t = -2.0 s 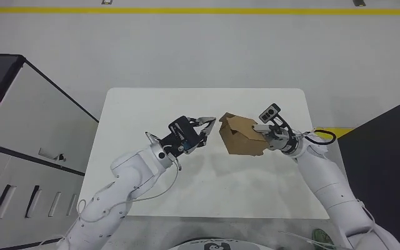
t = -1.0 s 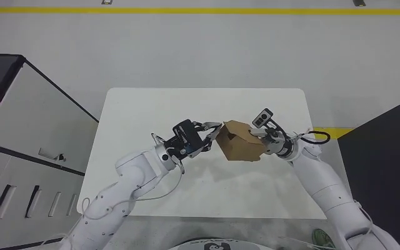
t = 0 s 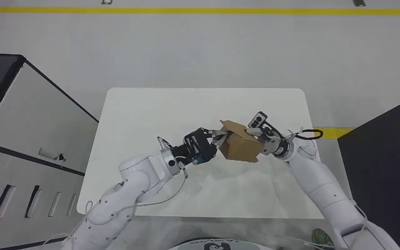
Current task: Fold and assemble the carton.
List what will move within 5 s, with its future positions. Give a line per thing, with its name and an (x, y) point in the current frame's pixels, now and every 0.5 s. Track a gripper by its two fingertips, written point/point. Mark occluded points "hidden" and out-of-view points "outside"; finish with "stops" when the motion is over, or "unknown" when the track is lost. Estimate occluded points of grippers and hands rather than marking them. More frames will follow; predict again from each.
robot's left gripper: (228, 131)/(228, 131) (228, 129)/(228, 129) (230, 131)/(230, 132) (232, 135)/(232, 135) (232, 136)/(232, 136) (233, 138)/(233, 139) (232, 138)/(232, 138) (234, 140)/(234, 141) (232, 139)/(232, 140) (230, 137)/(230, 137) (222, 130)/(222, 130)

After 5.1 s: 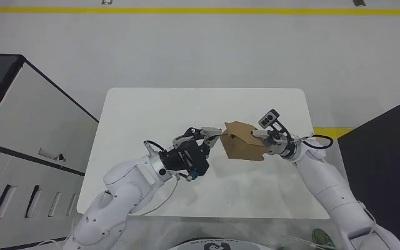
robot's left gripper: (221, 129)/(221, 129) (225, 130)/(226, 131) (227, 130)/(227, 130) (235, 139)/(235, 139) (237, 139)/(237, 140) (234, 140)/(234, 140) (239, 146)/(239, 147) (239, 147)/(239, 147) (240, 147)/(240, 147) (237, 144)/(237, 144) (232, 138)/(232, 139)
robot's right gripper: (249, 135)/(249, 136) (245, 135)/(245, 136) (249, 137)/(249, 137) (254, 136)/(254, 136) (253, 137)/(252, 138) (250, 139)/(250, 140) (249, 140)/(248, 140) (247, 141)/(247, 141) (247, 142)/(246, 143) (250, 142)/(250, 142) (256, 140)/(256, 140)

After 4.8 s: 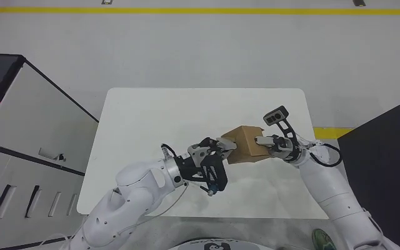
brown cardboard carton: (247, 144) (251, 141) (254, 139) (259, 136) (261, 132) (254, 129) (253, 125) (250, 124) (241, 125) (237, 125) (237, 125)
robot's left gripper: (235, 142)/(235, 143) (227, 135)/(228, 135) (208, 115)/(228, 158) (195, 113)/(218, 163) (194, 114)/(217, 163) (176, 121)/(194, 171) (171, 119)/(190, 165) (173, 121)/(192, 164) (172, 118)/(192, 158) (168, 115)/(188, 156) (145, 111)/(161, 151)
robot's right gripper: (252, 142)/(252, 142) (258, 139)/(257, 139) (261, 139)/(261, 139) (270, 132)/(269, 132) (272, 129)/(271, 129) (247, 133)/(247, 133) (243, 135)/(243, 135) (235, 138)/(235, 138) (228, 140)/(229, 140) stops

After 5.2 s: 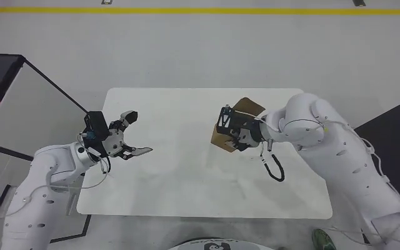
brown cardboard carton: (237, 125) (227, 129) (217, 134) (214, 136) (213, 139) (213, 140) stops
robot's right gripper: (227, 142)/(227, 142) (221, 145)/(222, 145) (215, 149)/(215, 148) (213, 147)/(213, 147) (212, 150)/(212, 150) (213, 152)/(213, 152) (212, 154)/(212, 150) (209, 159)/(209, 143) (208, 161)/(211, 137) (217, 168)/(223, 130) (227, 166)/(226, 135)

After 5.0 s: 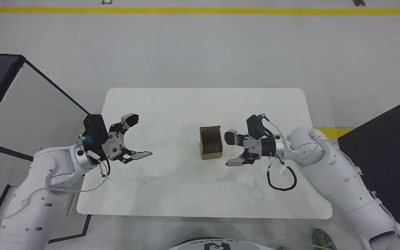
robot's left gripper: (135, 114)/(152, 155) (135, 114)/(152, 155) (157, 125)/(168, 160) (191, 150)/(191, 150) (200, 146)/(200, 146) (207, 141)/(207, 141) (209, 137)/(209, 137) (211, 138)/(211, 138) (204, 141)/(204, 141) (208, 144)/(208, 144) (210, 138)/(210, 138)
robot's right gripper: (227, 166)/(226, 135) (232, 158)/(226, 136) (241, 137)/(233, 133) (234, 130)/(234, 130) (231, 132)/(231, 132) (226, 138)/(226, 138) (220, 137)/(220, 137) (218, 137)/(218, 137) (218, 138)/(218, 138) (219, 140)/(220, 140) (222, 141)/(223, 141)

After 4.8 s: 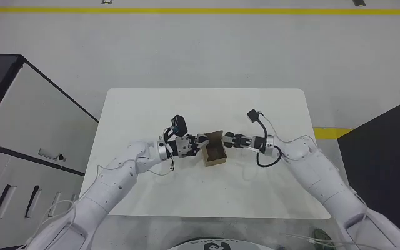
robot's right gripper: (222, 139)/(222, 139) (222, 144)/(222, 144) (221, 144)/(221, 144) (218, 144)/(218, 144) (214, 144)/(215, 144) stops

